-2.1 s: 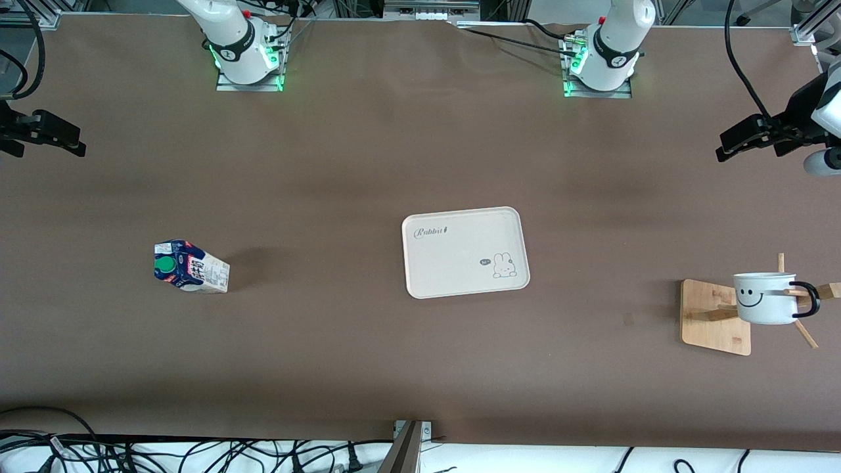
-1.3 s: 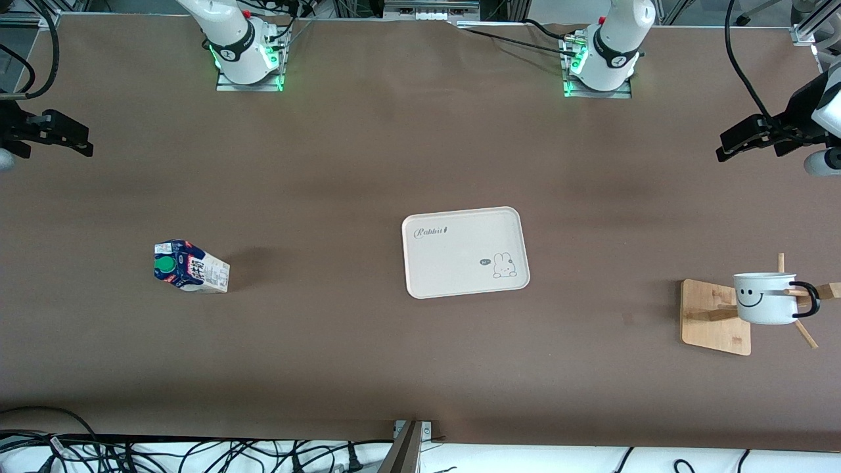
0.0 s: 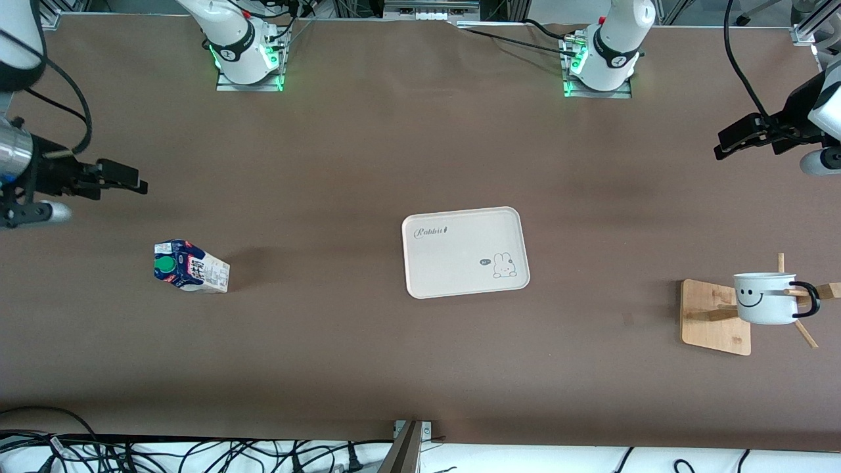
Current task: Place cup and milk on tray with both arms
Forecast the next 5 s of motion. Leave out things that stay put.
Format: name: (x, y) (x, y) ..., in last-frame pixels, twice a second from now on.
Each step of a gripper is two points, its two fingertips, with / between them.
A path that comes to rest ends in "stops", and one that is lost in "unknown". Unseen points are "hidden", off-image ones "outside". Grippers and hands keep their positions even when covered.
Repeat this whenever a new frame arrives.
robot's left gripper: (718, 154)/(771, 150) (707, 153)/(761, 150) (713, 154)/(766, 150) (721, 155)/(775, 150) (726, 189)/(781, 184) (708, 232)/(758, 228) (710, 247)/(758, 243) (698, 270)/(744, 267) (703, 269)/(747, 265) (705, 280)/(749, 275) (709, 284)/(755, 281)
robot's right gripper: (101, 196)/(144, 190) (91, 214)/(137, 209) (113, 233)/(156, 227) (123, 251)/(164, 246) (136, 260)/(175, 254) (143, 267)/(182, 261) (148, 267)/(187, 262) (146, 262)/(184, 257) (149, 259)/(183, 255) (161, 258)/(178, 255) (161, 258)/(179, 254)

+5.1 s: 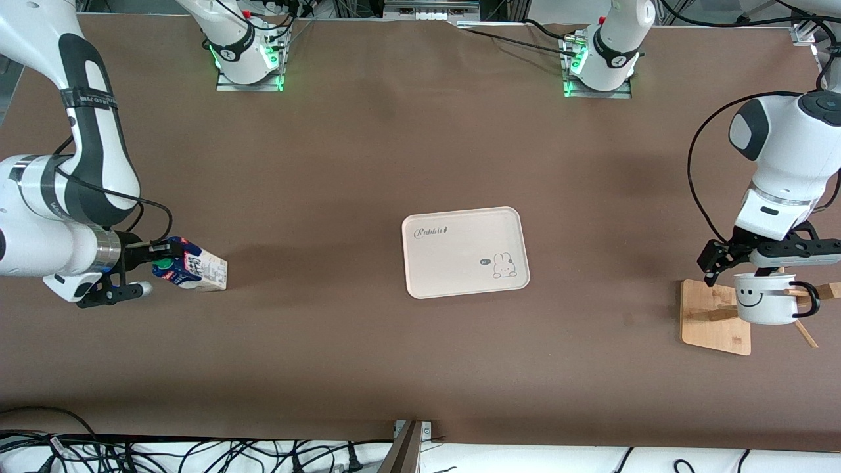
blue and white milk carton: (191, 265) (217, 253) (245, 241) (303, 222) (377, 208) (403, 217) (422, 215) (424, 221) (422, 231) (423, 236) (424, 240)
white smiley mug: (770, 298) (770, 300) (770, 302) (775, 308) (779, 309) (780, 310) (772, 312) (750, 317) (698, 304) (655, 272) (622, 236)
robot's left gripper: (710, 284)/(757, 281) (720, 290)/(750, 289) (729, 292)/(758, 291) (738, 296)/(764, 295) (741, 296)/(754, 296) (742, 296)/(747, 296) (733, 297)/(738, 297) (713, 299)/(718, 300) (664, 283)/(669, 283) (631, 242)/(635, 242) (608, 211)/(612, 212)
robot's right gripper: (162, 257)/(181, 253) (163, 246)/(180, 242) (212, 230)/(230, 228) (276, 204)/(296, 199) (357, 186)/(376, 179) (387, 205)/(406, 199) (407, 192)/(424, 185) (410, 208)/(427, 203) (416, 229)/(433, 226) (405, 233)/(423, 230) (415, 239)/(434, 236)

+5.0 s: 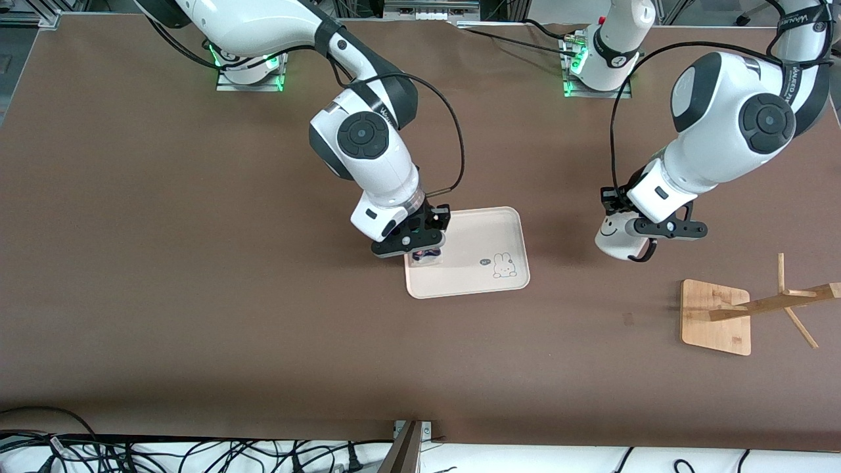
blue and white milk carton: (424, 240) (427, 248) (440, 250) stops
white smiley mug: (622, 236) (618, 241) (614, 244) (612, 242) (596, 233) (569, 230) (536, 238) (514, 245) (505, 244) stops
robot's left gripper: (608, 211)/(612, 212) (604, 220)/(607, 220) (603, 220)/(606, 220) (600, 218)/(604, 218) (590, 216)/(593, 215) (557, 220)/(560, 218) (522, 244)/(524, 241) (501, 255)/(503, 252) (492, 255)/(493, 252) stops
robot's right gripper: (415, 239)/(434, 236) (417, 246)/(435, 243) (431, 249)/(449, 247) (424, 249)/(455, 244) (402, 226)/(444, 222) (340, 179)/(388, 181) (197, 194)/(247, 212) (121, 199)/(173, 212) (117, 231)/(169, 238) (103, 234)/(156, 238) (99, 234)/(152, 237)

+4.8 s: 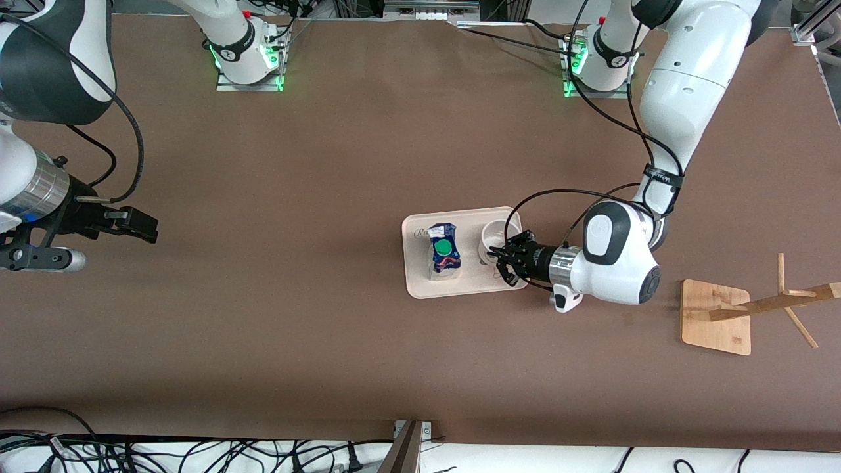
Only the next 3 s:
robot's left gripper: (489, 253)/(490, 250) (488, 255)/(491, 248) (489, 271)/(502, 241) (536, 270)/(555, 237) (623, 193)/(665, 181) (685, 180)/(736, 174) (707, 181)/(758, 175)
robot's right gripper: (98, 234)/(151, 238) (90, 233)/(142, 237) (66, 219)/(124, 221) (51, 216)/(105, 221) (42, 207)/(99, 205) (42, 207)/(99, 204) (48, 203)/(103, 202)

